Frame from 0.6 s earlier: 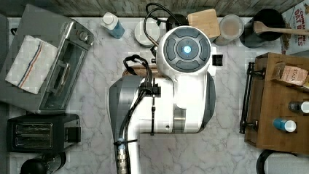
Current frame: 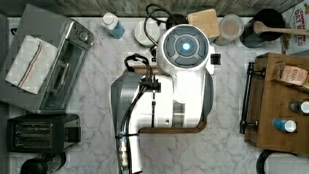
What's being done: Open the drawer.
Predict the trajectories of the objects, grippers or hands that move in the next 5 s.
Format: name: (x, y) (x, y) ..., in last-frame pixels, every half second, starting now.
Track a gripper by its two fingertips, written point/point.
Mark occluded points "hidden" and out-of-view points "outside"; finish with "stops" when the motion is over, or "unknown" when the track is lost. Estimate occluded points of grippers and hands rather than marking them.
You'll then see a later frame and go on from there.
gripper: (180, 77)/(161, 58) (184, 75)/(164, 59) (203, 70)/(179, 62) (243, 80)/(221, 69) (261, 88)/(238, 79) (259, 91)/(236, 87) (254, 89)/(232, 87) (258, 94)/(236, 89) (257, 94)/(237, 87) (251, 99)/(231, 93) (250, 101)/(231, 95)

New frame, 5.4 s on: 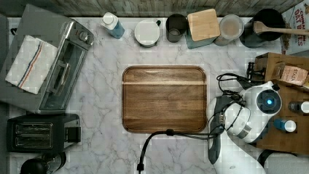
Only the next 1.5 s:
wooden drawer with black handle: (282, 102) (278, 102) (258, 99) (238, 97)
gripper: (250, 101)/(230, 95) (249, 102)/(230, 95) (245, 101)/(227, 93) (210, 96)/(192, 88)

